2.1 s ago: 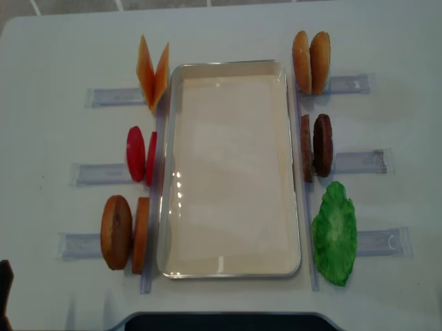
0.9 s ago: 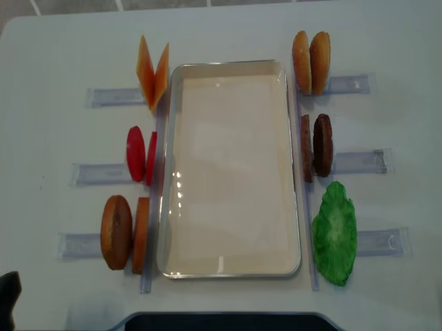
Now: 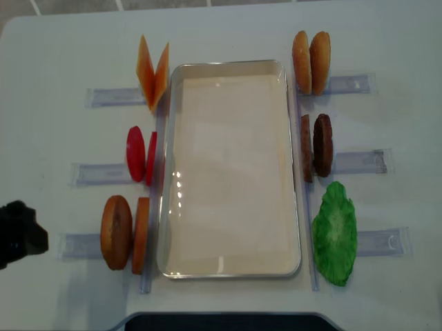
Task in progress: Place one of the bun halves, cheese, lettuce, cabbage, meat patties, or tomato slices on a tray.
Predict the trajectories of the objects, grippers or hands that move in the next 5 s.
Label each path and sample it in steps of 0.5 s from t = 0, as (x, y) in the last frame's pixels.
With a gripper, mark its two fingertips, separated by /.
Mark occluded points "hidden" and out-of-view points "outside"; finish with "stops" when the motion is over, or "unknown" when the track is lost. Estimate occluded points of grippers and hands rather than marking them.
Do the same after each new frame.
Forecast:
flat bun half with white cut face: (141, 235) (141, 235) (141, 235) (141, 235) (141, 235) (141, 235) (141, 235) (138, 239) (134, 243) (134, 202) (173, 199)
black gripper: (46, 247)/(1, 266) (46, 229)/(3, 246) (46, 211)/(5, 227) (71, 210)/(31, 223) (112, 220)/(75, 231) (144, 229)/(107, 237) (157, 230)/(123, 236) (150, 235)/(124, 237) (139, 241)/(122, 239) (134, 201)/(119, 201) (171, 197)/(166, 204)

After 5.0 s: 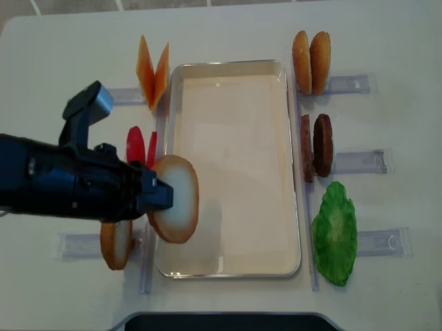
flat bun half with white cut face: (173, 199) (211, 193) (218, 194) (225, 195) (230, 197) (228, 199) (223, 204) stops
black gripper: (171, 197)/(166, 204) (209, 190)/(203, 197) (217, 191)/(211, 198) (224, 193)/(218, 199) (229, 195)/(222, 201) (228, 200)/(215, 205) (217, 202)/(190, 204) (182, 182)/(148, 179) (107, 168)/(67, 166) (72, 170)/(29, 172) (51, 241)/(11, 254)

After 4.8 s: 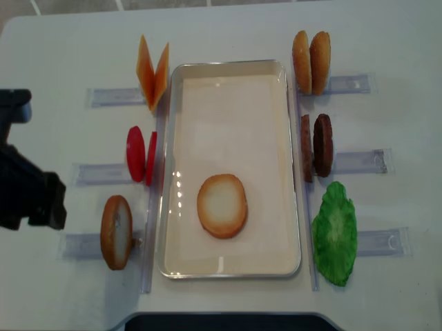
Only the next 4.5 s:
black gripper: (59, 228)/(15, 229) (34, 267)/(3, 307) (28, 273)/(0, 300) (25, 261)/(0, 272) (21, 264)/(0, 272) (15, 261)/(0, 270) stops

